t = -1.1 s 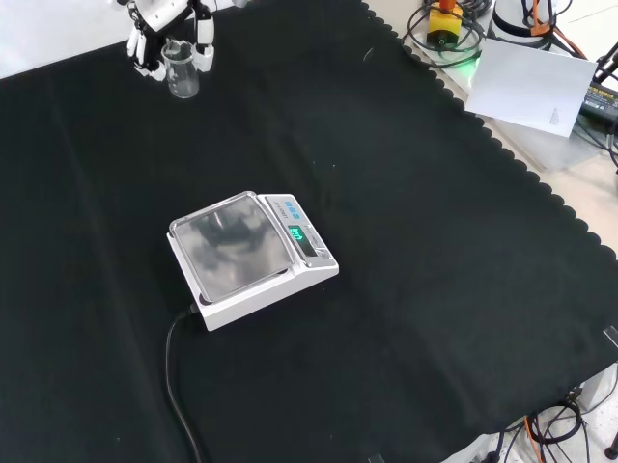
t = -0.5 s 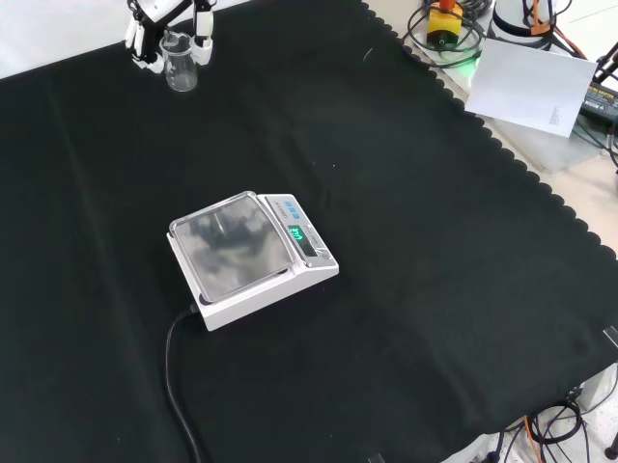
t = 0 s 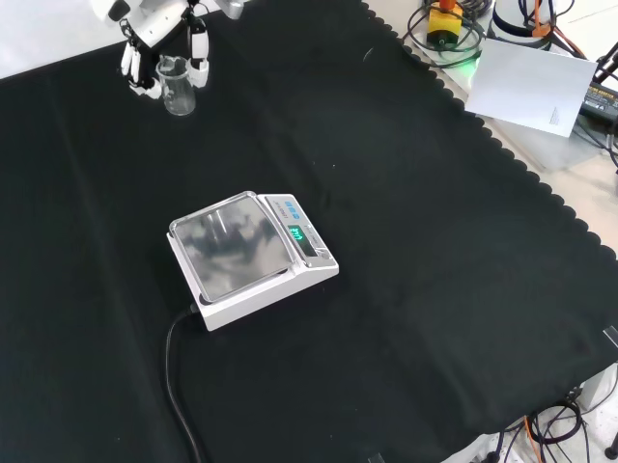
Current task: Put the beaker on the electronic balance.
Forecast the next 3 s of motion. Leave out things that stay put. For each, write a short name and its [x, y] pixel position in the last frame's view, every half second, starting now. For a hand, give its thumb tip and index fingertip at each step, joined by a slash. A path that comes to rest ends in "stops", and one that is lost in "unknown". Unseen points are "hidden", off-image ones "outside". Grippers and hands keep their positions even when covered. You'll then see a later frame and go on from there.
clear glass beaker: [176, 86] [183, 121] [191, 155] [201, 172] [211, 189] [217, 206] [224, 221]
white and black robot hand: [192, 78]/[156, 93] [199, 111]/[166, 130] [206, 144]/[175, 168] [215, 160]/[185, 186] [223, 177]/[196, 203] [229, 191]/[202, 220] [234, 204]/[208, 234]

